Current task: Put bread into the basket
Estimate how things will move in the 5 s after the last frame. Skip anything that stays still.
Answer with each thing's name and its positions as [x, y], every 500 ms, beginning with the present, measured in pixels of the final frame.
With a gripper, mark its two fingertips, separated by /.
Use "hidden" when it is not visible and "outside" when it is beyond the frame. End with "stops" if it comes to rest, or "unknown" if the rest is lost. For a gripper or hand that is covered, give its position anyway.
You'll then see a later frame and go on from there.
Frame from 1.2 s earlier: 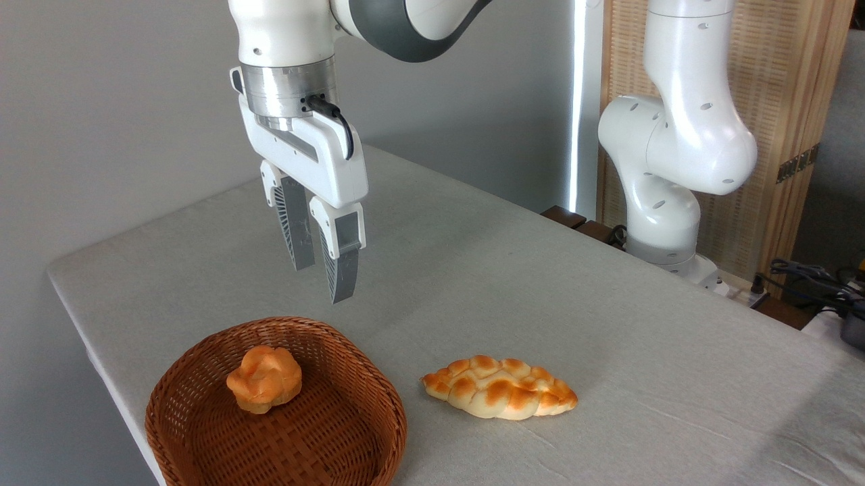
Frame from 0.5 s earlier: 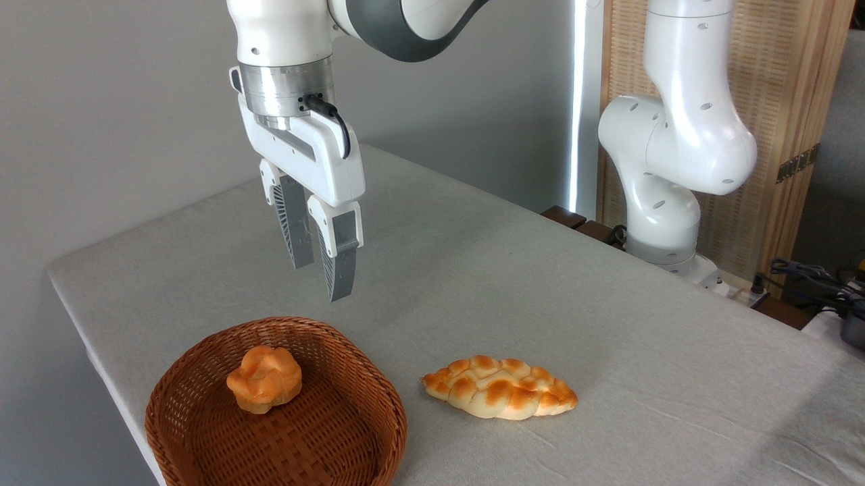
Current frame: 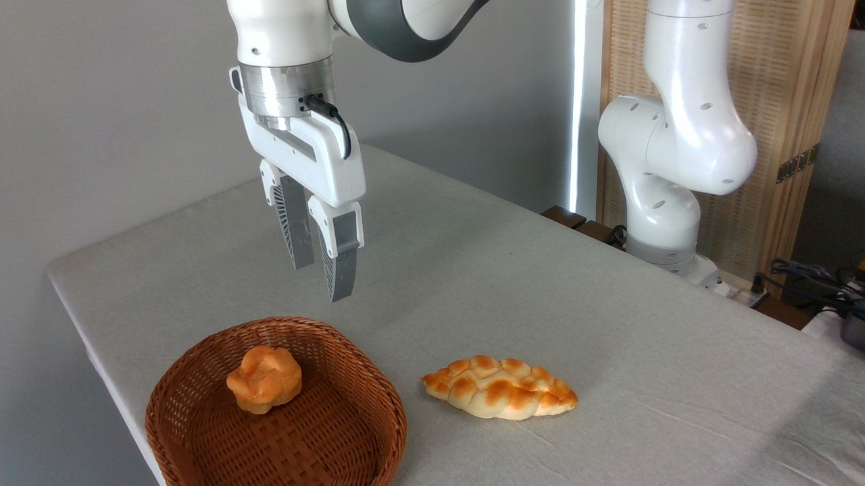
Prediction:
long braided bread loaf: [500, 387] [500, 387] [500, 387] [500, 387] [500, 387] [499, 389] [498, 390] [409, 374] [298, 354] [253, 385] [268, 428]
robot gripper: [337, 300]/[300, 267] [398, 331]/[374, 293] [459, 362]/[449, 319] [487, 389]/[487, 343] [491, 414]/[500, 367] [492, 418]/[502, 373] [493, 417]/[500, 376] [409, 402]/[414, 362] [303, 384]/[305, 345] [257, 389]/[255, 344] [259, 394]/[246, 340]

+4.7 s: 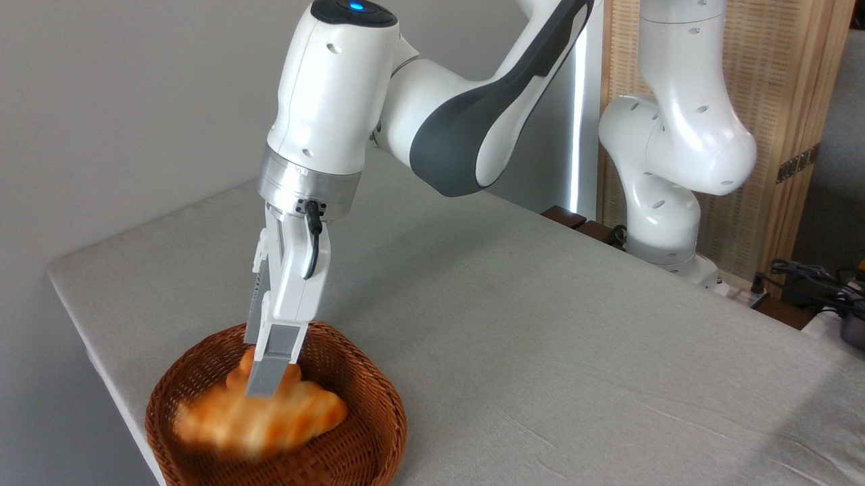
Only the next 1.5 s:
long braided bread loaf: [258, 418] [274, 435] [276, 430] [277, 428]
robot gripper: [258, 397]/[254, 344] [259, 392]/[241, 337] [306, 338]/[273, 297] [334, 305]/[292, 273]

